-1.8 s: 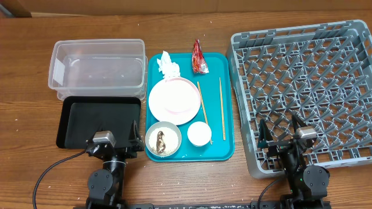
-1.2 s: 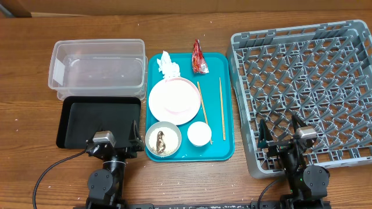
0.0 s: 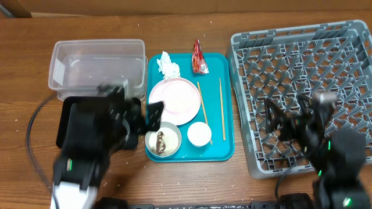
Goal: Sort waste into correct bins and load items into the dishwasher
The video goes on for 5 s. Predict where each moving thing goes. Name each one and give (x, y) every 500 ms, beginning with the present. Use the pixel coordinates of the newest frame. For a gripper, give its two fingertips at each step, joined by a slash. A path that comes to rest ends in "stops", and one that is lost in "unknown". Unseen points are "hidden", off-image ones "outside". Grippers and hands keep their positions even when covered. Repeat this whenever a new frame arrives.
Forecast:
white cup: (199, 134) (199, 134) (199, 134) (198, 101) (198, 68) (202, 67) (212, 67) (227, 101) (228, 103) stops
robot's left gripper: (133, 102)/(162, 104) (180, 110)/(202, 111) (182, 129)/(197, 135) (187, 112)/(187, 112) (190, 71)/(190, 71) (192, 69)/(192, 69) (194, 74)/(196, 71) (202, 72)/(202, 72) (205, 88)/(217, 91) (211, 90)/(226, 95) (210, 97)/(220, 101)
robot's right gripper: (266, 101)/(296, 99) (253, 81)/(281, 87) (254, 76)/(281, 86) (255, 77)/(279, 85) (217, 76)/(233, 77) (204, 80)/(211, 75) (222, 78)/(231, 76) (231, 76)/(241, 75) (243, 75)/(261, 80) (259, 77)/(280, 91) (262, 76)/(284, 91)

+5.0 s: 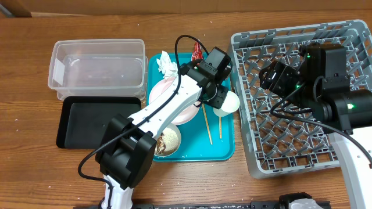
white cup: (227, 104) (225, 104) (222, 104) (208, 79) (194, 46) (204, 53) (234, 62) (271, 99) (277, 134) (267, 138) (268, 140)
wooden chopstick: (220, 107) (220, 107) (223, 110) (227, 114) stops
robot's left gripper: (210, 97)/(220, 101) (208, 101)/(218, 105) (210, 109)/(212, 109) (198, 69)/(199, 69) (192, 52)/(192, 52) (208, 60)/(208, 60) (204, 69)/(211, 63) (188, 70)/(199, 64) (183, 71)/(196, 65) (158, 80)/(176, 81) (171, 134)/(188, 137)
robot's right gripper: (262, 76)/(284, 91) (262, 76)/(284, 91) (262, 77)/(285, 92) (259, 77)/(281, 90) (221, 66)/(237, 63) (216, 66)/(223, 61) (232, 67)/(241, 67) (286, 124)/(303, 136) (278, 132)/(295, 144) (272, 97)/(294, 114) (273, 72)/(295, 90)

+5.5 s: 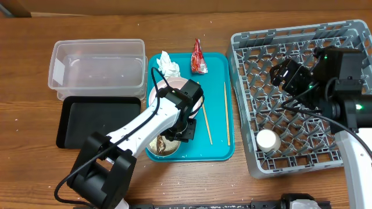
grey bowl: (163, 139) (164, 138) (161, 140) (143, 127) (125, 114) (118, 109) (115, 105) (121, 97) (150, 94) (170, 109) (179, 120)
white rice: (163, 141) (164, 140) (161, 142) (140, 136) (119, 130) (112, 129) (108, 128) stops
brown food scrap: (161, 142) (162, 141) (159, 143) (135, 135) (111, 127) (106, 125) stops
robot's left gripper: (177, 139)/(183, 140) (180, 142)/(181, 142) (176, 145)/(177, 145) (143, 113)/(143, 113) (121, 106)/(121, 106) (101, 108)/(101, 108) (102, 108)/(102, 108) (123, 95)/(123, 95) (166, 82)/(166, 82) (203, 101)/(203, 101) (194, 138)/(195, 138)

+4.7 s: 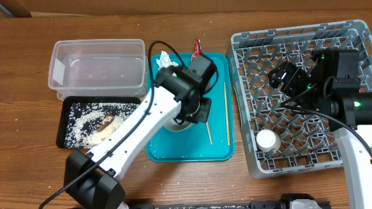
grey bowl: (178, 114) (180, 123) (183, 132) (185, 139) stops
robot's left gripper: (196, 118)/(196, 118) (189, 136)/(198, 138) (168, 64)/(189, 65) (163, 63)/(182, 62) (172, 70)/(173, 70) (155, 46)/(155, 46) (172, 47)/(172, 47) (162, 68)/(182, 67) (173, 67)/(173, 67) (177, 62)/(177, 62) (160, 69)/(179, 69)

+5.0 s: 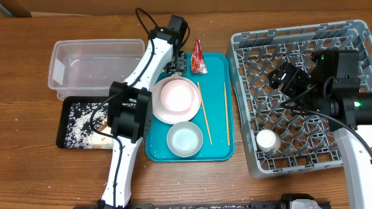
crumpled white napkin: (173, 70) (169, 69) (138, 60) (124, 72) stops
red foil wrapper: (199, 58) (199, 58) (199, 58) (199, 58) (199, 58) (193, 53) (142, 53) (135, 71) stops
robot's left gripper: (160, 69)/(179, 69) (172, 68)/(172, 68) (141, 58)/(141, 58) (150, 51)/(171, 49) (185, 53)/(204, 55) (188, 57)/(188, 57) (125, 57)/(125, 57) (98, 52)/(130, 45) (80, 83)/(117, 74) (62, 95)/(103, 83) (63, 95)/(104, 83)
robot's right gripper: (270, 77)/(294, 97) (270, 77)/(294, 97) (270, 78)/(294, 98) (270, 79)/(294, 99) (270, 79)/(294, 99) (270, 82)/(294, 102) (269, 88)/(294, 108) (269, 81)/(294, 99) (242, 90)/(267, 98) (235, 85)/(263, 91) (235, 85)/(263, 91)

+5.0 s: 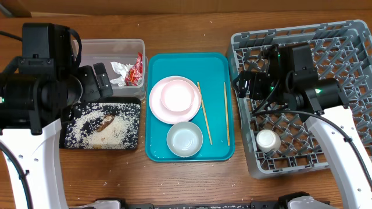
wooden chopstick: (205, 113) (205, 113) (205, 113) (205, 113) (205, 113) (205, 113) (205, 113) (205, 113) (207, 109) (212, 100) (217, 91)
robot's left gripper: (63, 95)/(104, 83) (54, 95)/(96, 81) (85, 97)/(120, 92) (103, 127)/(133, 125) (107, 125)/(135, 123) stops
robot's right gripper: (235, 85)/(263, 91) (235, 85)/(263, 91) (235, 85)/(263, 91) (235, 85)/(263, 91) (235, 85)/(263, 91) (235, 85)/(263, 91) (197, 100)/(223, 100) (203, 113)/(219, 112) (203, 118)/(213, 115) (209, 120)/(209, 120) (222, 98)/(222, 98)

